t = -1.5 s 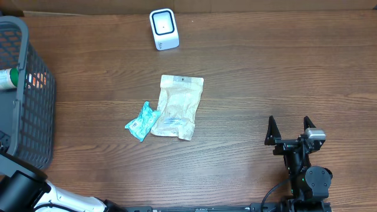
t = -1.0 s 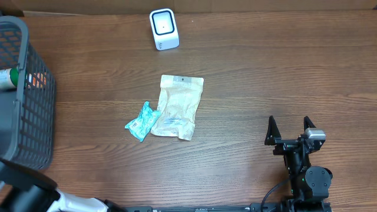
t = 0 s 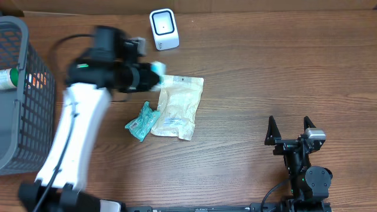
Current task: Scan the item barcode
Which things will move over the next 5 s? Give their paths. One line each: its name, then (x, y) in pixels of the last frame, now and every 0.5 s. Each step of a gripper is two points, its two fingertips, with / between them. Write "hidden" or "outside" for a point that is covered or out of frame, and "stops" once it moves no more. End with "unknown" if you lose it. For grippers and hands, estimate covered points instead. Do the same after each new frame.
teal tissue pack: (157, 75) (182, 94) (208, 113) (223, 125) stops
orange tissue pack: (37, 80) (37, 80) (37, 80) (37, 80) (37, 80) (37, 80) (37, 80) (38, 80) (40, 83) (39, 82) (39, 90)
robot's left gripper: (157, 80)/(157, 80) (216, 112)/(217, 112) (202, 111)/(217, 113) (85, 32)/(107, 24) outside (4, 94)/(14, 77) (29, 96)/(34, 84) (37, 91)/(38, 90) (36, 93)/(36, 92) (33, 92)/(35, 89) (36, 98)/(36, 98)

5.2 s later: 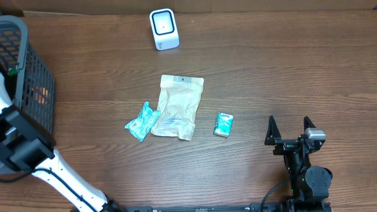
orange tissue pack: (39, 95) (40, 96) (40, 98) (33, 98) (22, 78) (111, 88) (200, 98) (202, 113) (203, 126) stops
robot's left gripper: (29, 102)/(29, 102) (15, 111)/(28, 87) (34, 105)/(38, 98) (35, 106)/(35, 106) outside (94, 30)/(94, 30) (199, 98)/(199, 98) (204, 118)/(205, 118) (191, 119)/(213, 122) (153, 50)/(180, 47) (12, 63)/(33, 42)

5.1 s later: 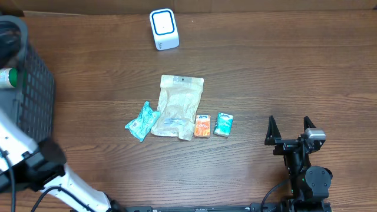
robot's left gripper: outside/(10, 50) outside outside outside/(3, 67) (5, 98)/(17, 78) (18, 114)/(29, 97) (5, 110)/(20, 86) outside outside outside/(1, 66) outside/(16, 80)

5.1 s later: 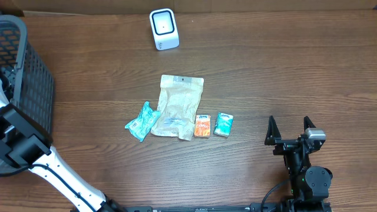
robot's left gripper: (1, 101)/(17, 82) (2, 100)/(17, 83) outside/(12, 87) outside/(7, 87) outside outside/(2, 76) outside/(7, 80) outside/(7, 81) outside/(6, 81) outside/(7, 82) outside/(7, 86)

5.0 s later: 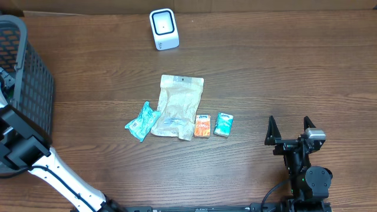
jar with green lid: (4, 90) (4, 90) hidden hidden hidden (6, 31) (30, 53) (55, 75) (59, 87) (72, 104) (87, 121)
robot's left gripper: outside/(7, 86) outside/(6, 88) outside outside outside outside/(7, 39) (34, 66)/(48, 55) (39, 87)/(55, 77) (45, 96)/(60, 87) (60, 110)/(74, 102) (76, 126)/(88, 118)

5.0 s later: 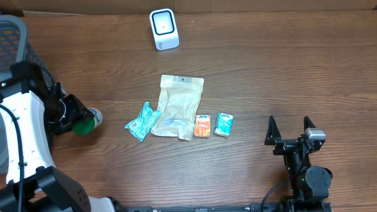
jar with green lid: (87, 121) (97, 119) (100, 115) (109, 108) (120, 105) (127, 108) (131, 109) (139, 98) (147, 87) (157, 77) (150, 86)
robot's left gripper: (76, 126)/(88, 118) (87, 122)/(100, 116) (88, 119)/(101, 113) (97, 112)/(110, 107) (113, 105)/(126, 101) (120, 114)/(133, 109) (124, 116)/(137, 111) (130, 110)/(142, 104) (144, 96)/(152, 86) (158, 85)/(160, 73) (151, 92)/(150, 81)

